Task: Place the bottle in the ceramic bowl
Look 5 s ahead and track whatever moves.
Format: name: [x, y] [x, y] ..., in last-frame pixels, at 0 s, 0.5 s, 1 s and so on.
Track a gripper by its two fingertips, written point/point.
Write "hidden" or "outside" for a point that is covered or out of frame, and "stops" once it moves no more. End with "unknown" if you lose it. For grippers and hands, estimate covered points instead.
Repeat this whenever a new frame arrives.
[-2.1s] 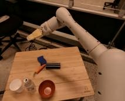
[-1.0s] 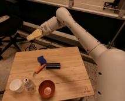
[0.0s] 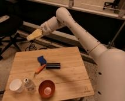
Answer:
white cup: [17, 86] [17, 86] [17, 86] [17, 86] [17, 86] [17, 86] [17, 86] [17, 86] [17, 86] [17, 86] [13, 86]
robot's right gripper: [36, 38]/[28, 41] [31, 42]/[24, 48] [29, 52]/[25, 63] [23, 62]/[16, 75] [22, 70]/[15, 85] [26, 68]/[20, 84] [28, 69]/[21, 86] [27, 71]/[21, 88] [28, 75]/[22, 92] [29, 81]/[26, 91] [29, 84]/[27, 88]

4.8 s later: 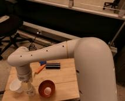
clear plastic bottle: [29, 88] [27, 84] [29, 77] [30, 80] [30, 80] [30, 80] [30, 80] [30, 80] [30, 81] [30, 81] [30, 83]
white cup: [17, 86] [7, 87] [2, 97] hidden hidden hidden hidden hidden hidden hidden hidden
robot's right gripper: [30, 85]/[28, 90] [31, 78]/[28, 82] [40, 65]/[37, 69] [41, 59]/[32, 68] [27, 61]/[19, 74] [25, 66]/[20, 80] [29, 73]/[23, 87] [26, 76]/[18, 89] [26, 76]/[19, 88] [25, 76]/[19, 88] [25, 79]/[21, 88]

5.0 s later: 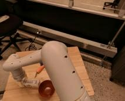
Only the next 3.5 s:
clear plastic bottle: [30, 83] [29, 80] [29, 66] [33, 72] [37, 82] [43, 87] [45, 88] [41, 86]
red-brown ceramic bowl: [47, 89] [47, 89] [47, 89] [47, 89] [47, 89] [47, 89] [47, 92] [47, 92]
robot's right gripper: [25, 79]/[21, 88] [23, 79]/[22, 80] [21, 62]/[20, 62] [28, 66]/[27, 66] [31, 78]/[30, 79] [38, 84]/[36, 86] [43, 80]/[35, 86] [42, 76]/[31, 85]

